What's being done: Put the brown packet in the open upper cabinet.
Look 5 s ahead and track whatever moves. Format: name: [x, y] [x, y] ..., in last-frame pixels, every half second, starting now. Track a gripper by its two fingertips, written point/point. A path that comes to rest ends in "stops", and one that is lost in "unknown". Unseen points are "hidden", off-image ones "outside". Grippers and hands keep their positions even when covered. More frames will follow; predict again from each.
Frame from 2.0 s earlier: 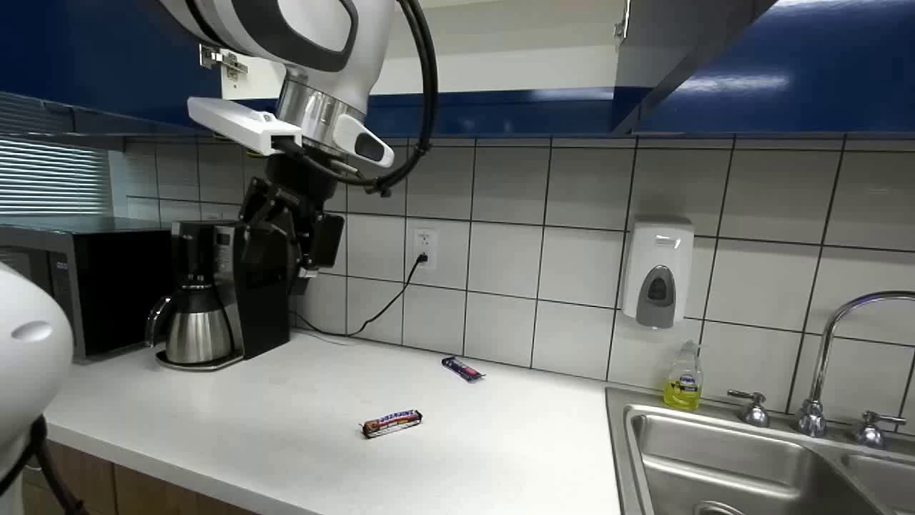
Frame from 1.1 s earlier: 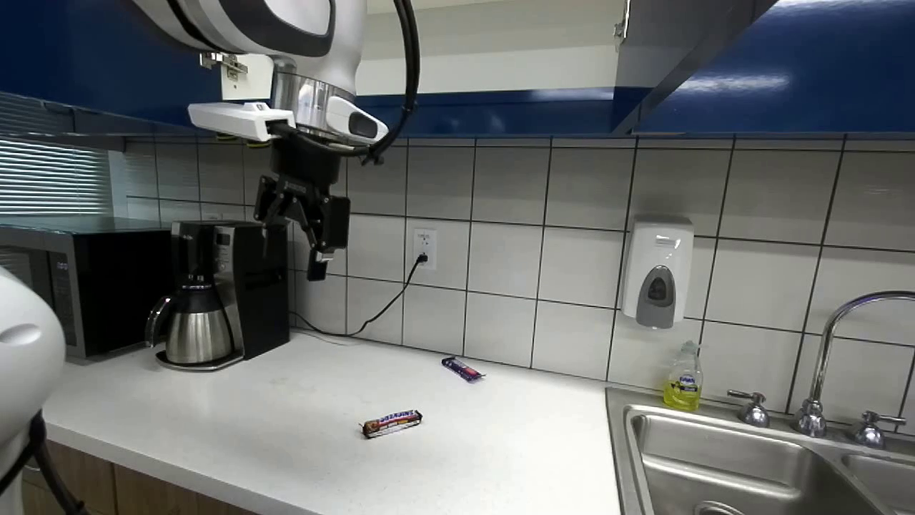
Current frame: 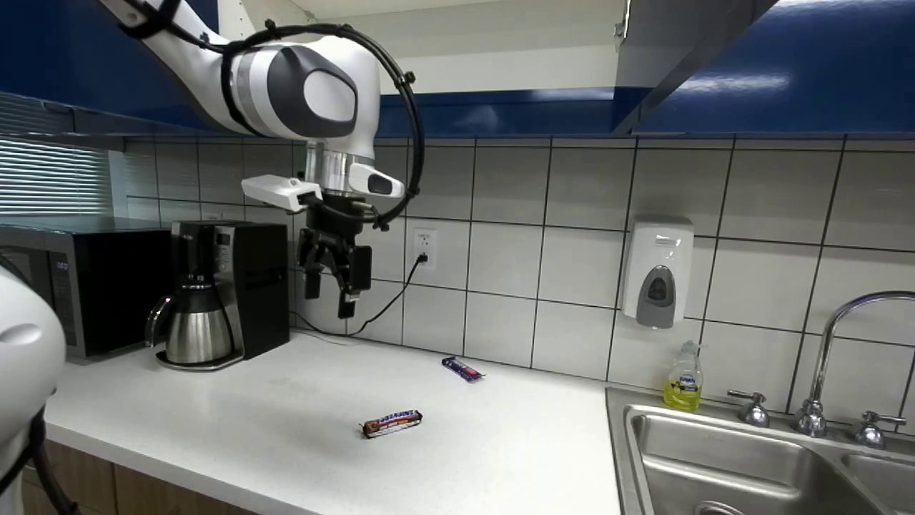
gripper: [348, 317]/[313, 300] [366, 348]/[334, 332] [376, 383]/[347, 366] [387, 401]/[360, 384] [402, 409]/[377, 392] [402, 410]/[377, 392] [403, 411]/[384, 393] [391, 412]/[376, 394] [392, 420]/[379, 402] [395, 427]/[382, 409] [396, 429]/[384, 412]

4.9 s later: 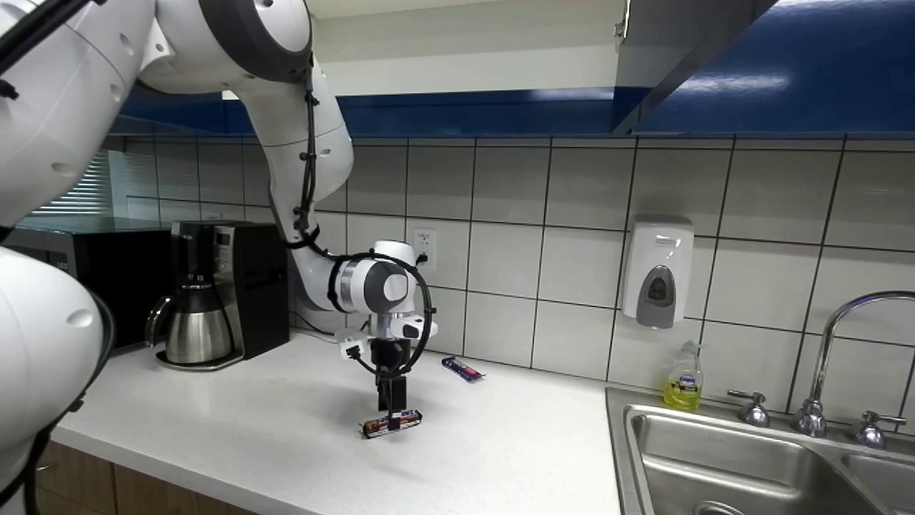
brown candy bar packet: [392, 423] [392, 423] [392, 423] [392, 421] [392, 409] [381, 403] [362, 403] [345, 384] [334, 331] [326, 258] [320, 195]
gripper: [395, 429]/[383, 411] [399, 430]/[386, 413] [397, 431]/[391, 423] [396, 426]/[393, 423] [398, 412]/[395, 409] [388, 405]/[382, 403] [369, 405]/[361, 404] [351, 394]/[343, 393] [346, 328]/[337, 327] [336, 250]/[327, 249] [329, 196]/[319, 196]

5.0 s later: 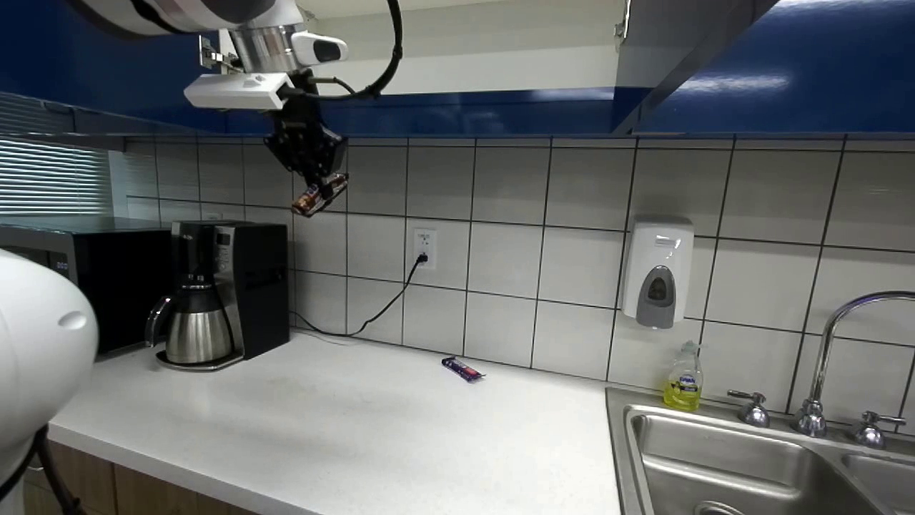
brown candy bar packet: [320, 195] [318, 138] [323, 96] [336, 75] [350, 66] [364, 67] [374, 75] [384, 82] [388, 90] stops
gripper: [329, 196]/[319, 196] [326, 136]/[316, 136] [331, 94]/[322, 93] [342, 73]/[333, 73] [359, 65]/[351, 65] [372, 69]/[365, 69] [382, 67]/[375, 67] [392, 83]/[386, 83] [397, 93]/[391, 92] [406, 93]/[386, 90] [410, 86]/[381, 82]

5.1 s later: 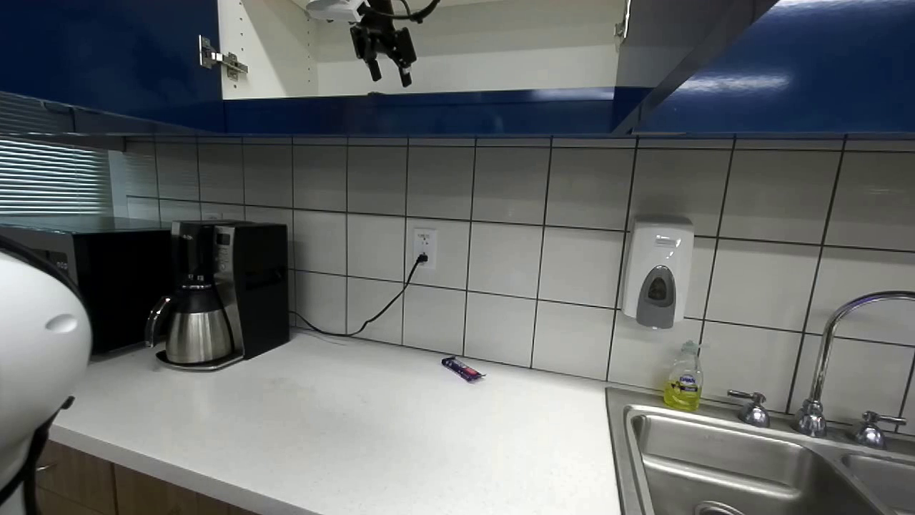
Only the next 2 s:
gripper: [408, 85]/[379, 81] [398, 78]/[367, 75] [384, 71]/[350, 68] [366, 84]/[325, 86] [355, 123]/[307, 128]

